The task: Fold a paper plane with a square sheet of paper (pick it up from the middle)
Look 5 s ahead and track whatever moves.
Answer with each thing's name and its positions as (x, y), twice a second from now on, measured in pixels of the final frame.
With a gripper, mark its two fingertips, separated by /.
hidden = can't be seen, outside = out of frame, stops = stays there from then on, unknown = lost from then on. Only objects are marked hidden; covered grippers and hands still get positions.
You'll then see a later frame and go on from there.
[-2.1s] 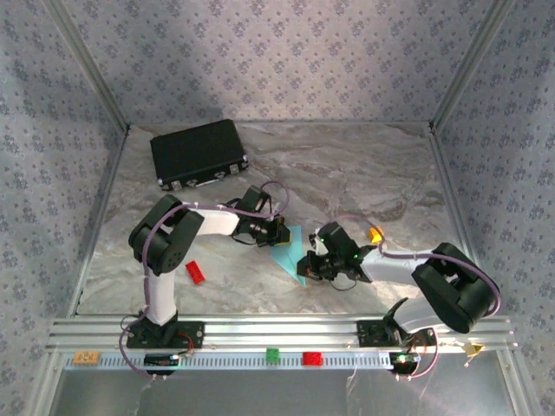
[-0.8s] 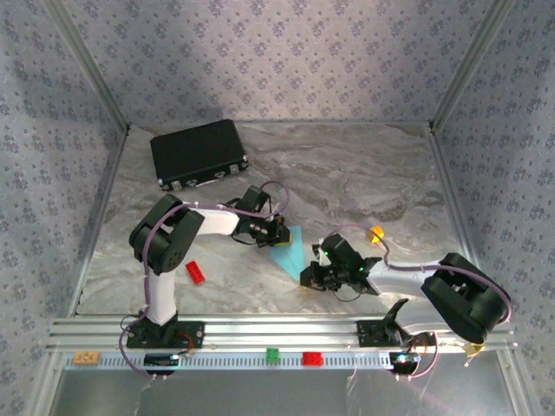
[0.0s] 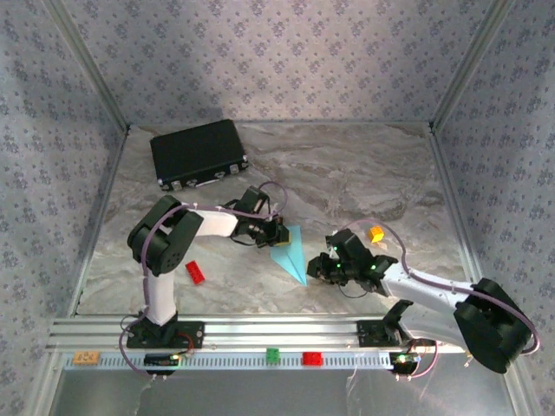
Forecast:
light blue folded paper: (290, 252) (289, 251) (287, 249) (285, 248) (285, 248) (285, 248) (286, 245) (301, 232) (311, 225) (300, 238) (295, 247)
robot's left gripper: (289, 241)/(289, 241) (284, 239)/(284, 239) (284, 238)/(284, 238) (283, 238)/(283, 238) (283, 238)/(283, 238) (283, 238)/(283, 238) (281, 237)/(285, 234) (276, 223)/(285, 222) (257, 215)/(270, 214) (224, 212)/(242, 208) (220, 215)/(240, 209)
robot's right gripper: (307, 271)/(310, 272) (307, 268)/(313, 272) (303, 273)/(310, 277) (298, 276)/(305, 280) (293, 270)/(300, 274) (292, 260)/(298, 264) (295, 262)/(295, 262) (306, 247)/(307, 247) (329, 241)/(330, 241) (312, 256)/(313, 255) (284, 268)/(294, 262)

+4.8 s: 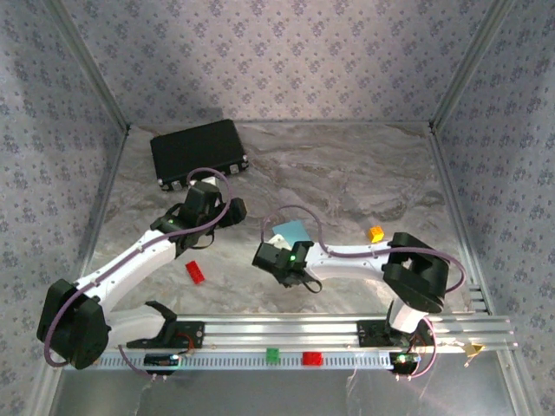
robot's left gripper: (218, 213)/(240, 207) (230, 218)/(247, 214) (238, 223)/(253, 219) (245, 224)/(257, 221) (265, 227)/(269, 226) (291, 237)/(293, 237) (289, 246)/(289, 246) (287, 250)/(288, 250) stops
robot's right gripper: (289, 270)/(296, 264) (295, 261)/(299, 260) (291, 260)/(291, 260) (291, 256)/(292, 256) (294, 241)/(297, 243) (319, 243)/(323, 246) (316, 252)/(321, 256) (308, 252)/(315, 257) (308, 246)/(314, 251) stops

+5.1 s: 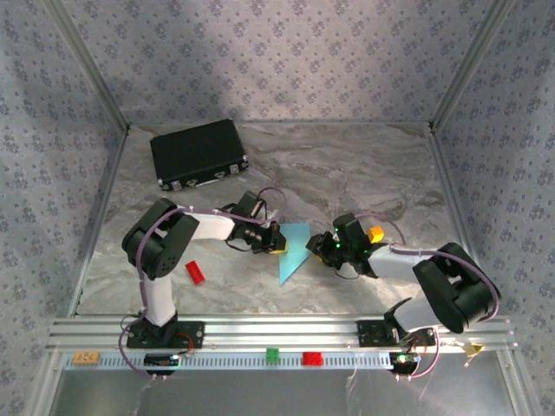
light blue folded paper: (293, 248) (292, 248) (292, 248) (290, 247) (290, 248) (291, 250) (292, 250) (293, 250) (294, 249) (296, 247) (303, 240)
robot's left gripper: (286, 250)/(286, 250) (286, 250)/(286, 250) (286, 250)/(286, 250) (285, 249)/(285, 249) (285, 249)/(285, 248) (285, 246)/(285, 246) (285, 247)/(285, 247) (286, 247)/(286, 247) (286, 247)/(286, 247) (282, 239)/(289, 237) (289, 257)/(298, 262)
robot's right gripper: (307, 247)/(313, 252) (304, 240)/(309, 245) (301, 240)/(305, 244) (302, 242)/(305, 245) (304, 242)/(304, 243) (306, 243)/(307, 244) (303, 243)/(307, 247) (302, 243)/(306, 247) (301, 245)/(304, 248) (307, 244)/(307, 244) (312, 238)/(312, 238)

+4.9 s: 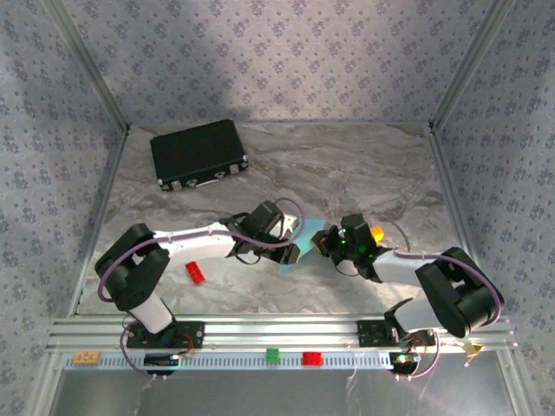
robot's left gripper: (288, 253)/(297, 257) (291, 259)/(300, 267) (289, 255)/(296, 262) (289, 257)/(294, 262) (289, 257)/(294, 262) (291, 256)/(296, 261) (292, 258)/(294, 259) (294, 258)/(294, 258) stops
robot's right gripper: (312, 239)/(312, 239) (314, 236)/(314, 236) (314, 236)/(314, 236) (314, 235)/(314, 235) (315, 236)/(315, 237) (315, 237)/(315, 237) (315, 237)/(315, 237) (321, 233)/(325, 241) (330, 230)/(336, 240) (325, 238)/(330, 244) (311, 230)/(320, 239)

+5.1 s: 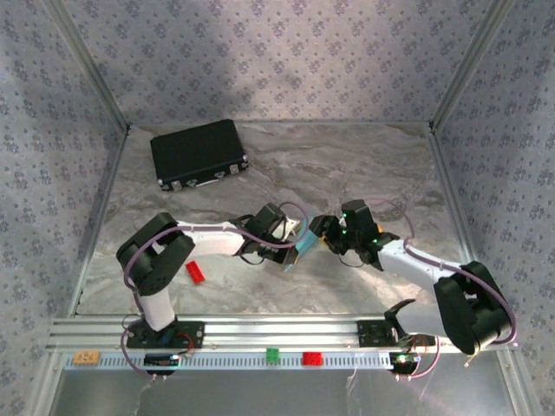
robot's right gripper: (310, 227)/(320, 237) (311, 230)/(320, 240) (311, 238)/(314, 241) (312, 238)/(313, 239) (311, 238)/(311, 238) (311, 238)/(311, 238) (311, 237)/(311, 238) (325, 227)/(330, 234) (329, 234)/(334, 240) (320, 240)/(323, 243) (312, 242)/(313, 243)

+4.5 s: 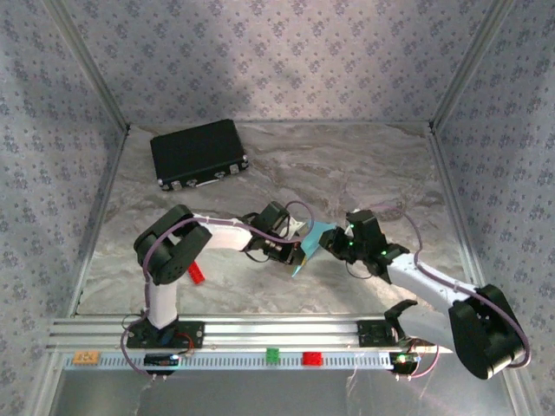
robot's left gripper: (304, 263)/(304, 263) (302, 260)/(302, 260) (301, 260)/(301, 260) (300, 259)/(300, 259) (300, 258)/(300, 258) (299, 258)/(299, 258) (296, 257)/(297, 257) (294, 258)/(295, 258) (291, 261)/(292, 261) (288, 264)/(288, 264) (286, 265)/(286, 265)
robot's right gripper: (320, 240)/(323, 243) (312, 242)/(313, 243) (308, 239)/(309, 240) (307, 237)/(308, 238) stops

